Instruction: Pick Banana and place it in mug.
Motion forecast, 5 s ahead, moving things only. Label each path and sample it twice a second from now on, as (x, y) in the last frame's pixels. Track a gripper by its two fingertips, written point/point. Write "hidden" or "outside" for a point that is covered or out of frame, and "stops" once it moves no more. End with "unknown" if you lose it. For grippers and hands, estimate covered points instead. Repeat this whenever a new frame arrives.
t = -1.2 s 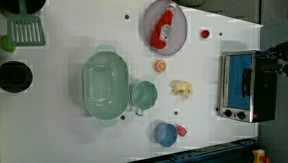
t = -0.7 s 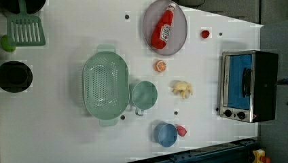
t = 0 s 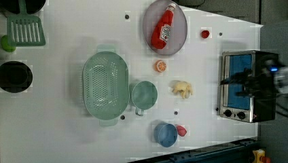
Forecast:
yellow peeled plush banana: (182, 89) (182, 89) (182, 89) (182, 87) (183, 82) (193, 79) (210, 80) (227, 81) (192, 85) (158, 89) (145, 92)
black robot gripper: (220, 82)/(235, 94) (198, 87)/(210, 91) (184, 89)/(194, 89) (178, 95)/(186, 93) (183, 88)/(188, 88) (192, 86)/(198, 86) (208, 88)/(214, 89) (224, 91)/(231, 92) (190, 95)/(196, 95) (157, 98)/(163, 98) (144, 100)/(151, 99)

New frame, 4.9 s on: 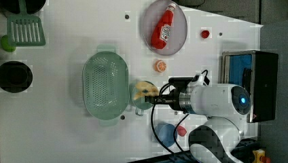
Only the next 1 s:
black robot gripper: (145, 99)/(150, 99) (143, 102)/(154, 101) (154, 95)/(167, 95)

